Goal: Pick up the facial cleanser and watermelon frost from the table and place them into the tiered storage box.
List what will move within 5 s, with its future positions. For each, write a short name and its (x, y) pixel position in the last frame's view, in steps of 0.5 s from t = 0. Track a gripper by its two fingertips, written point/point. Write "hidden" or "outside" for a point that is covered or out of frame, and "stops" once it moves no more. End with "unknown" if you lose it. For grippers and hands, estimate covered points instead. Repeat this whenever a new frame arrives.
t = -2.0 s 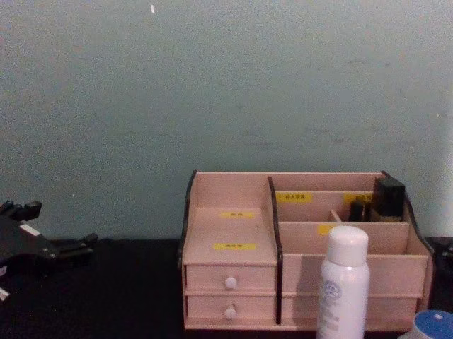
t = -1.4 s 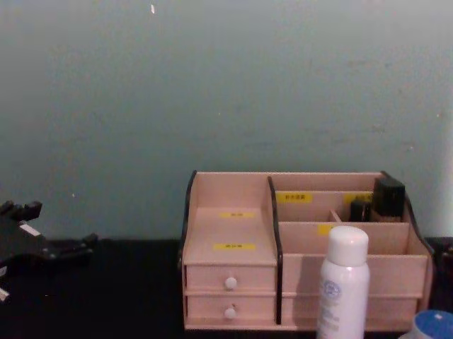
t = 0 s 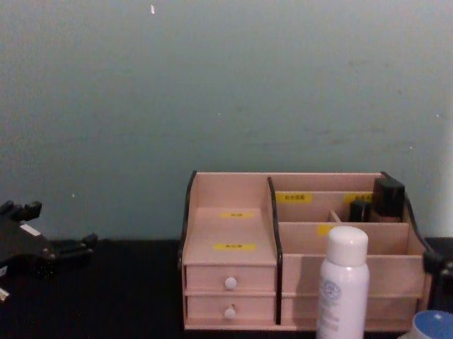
white spray bottle: (343, 298) (343, 298) (343, 298) (343, 298) (343, 298) (343, 298) (343, 298) (343, 297) (343, 258) (343, 164) (337, 139)
robot's right gripper: (431, 257)/outside (385, 302)/(427, 260) (350, 320)/(389, 281) (331, 312)/(370, 278) (321, 304)/(360, 274) (321, 304)/(359, 274) (325, 299)/(353, 278) (328, 297)/(351, 279) (328, 264)/(349, 247) (329, 151)/(354, 144) (324, 129)/(350, 123)

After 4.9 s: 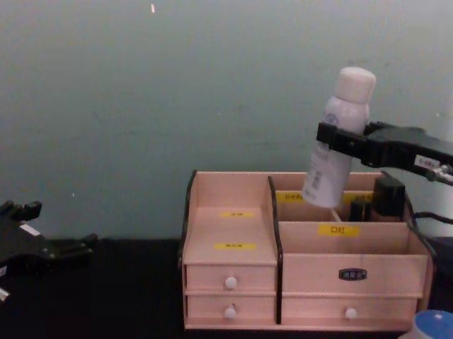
white spray bottle: (338, 138) (334, 144) (327, 155) (322, 173) (319, 189) (319, 195) (312, 198) stops
robot's right gripper: (325, 131)/(350, 126) (321, 134)/(347, 129) (314, 150)/(340, 144) (307, 167)/(332, 160) (304, 188)/(329, 181) (305, 193)/(329, 186) (302, 194)/(332, 185) (297, 196)/(338, 184) (320, 165)/(363, 153) (372, 185)/(414, 168) (430, 272)/outside

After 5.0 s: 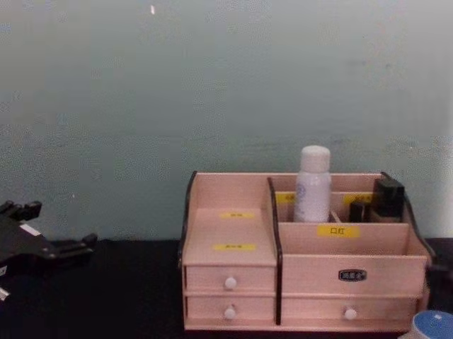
frosted cream jar with blue lid: (430, 338) (430, 338) (430, 338) (430, 338) (430, 338) (430, 338) (429, 338) (428, 338) (421, 334) (389, 308) (343, 269)
robot's right gripper: (430, 272)/outside (442, 323)/outside outside outside outside outside outside outside (421, 334)/(450, 312) (385, 303)/(413, 280) (328, 259)/(355, 238)

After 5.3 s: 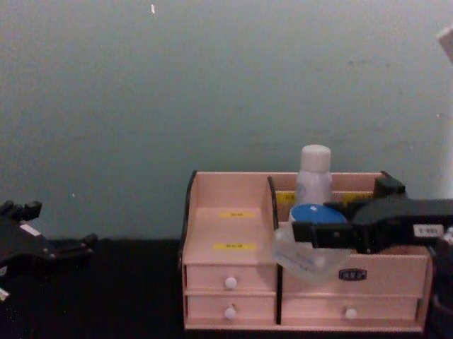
frosted cream jar with blue lid: (313, 244) (281, 213) (257, 208) (239, 210) (232, 215) stops
robot's right gripper: (301, 232)/(329, 213) (267, 200)/(295, 184) (245, 194)/(272, 180) (227, 196)/(255, 183) (219, 202)/(247, 189) (221, 204)/(248, 191) (220, 204)/(249, 191) (216, 207)/(254, 189) (225, 174)/(266, 156) (298, 112)/(345, 97) (415, 115)/outside

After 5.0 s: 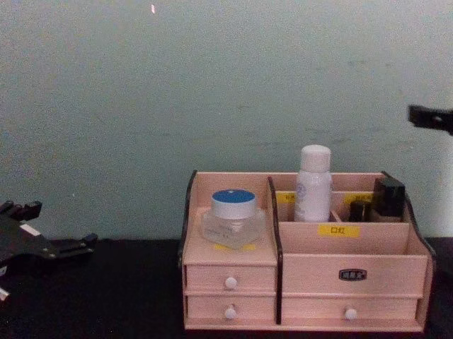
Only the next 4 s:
robot's right gripper: (415, 115)/outside outside outside outside stops

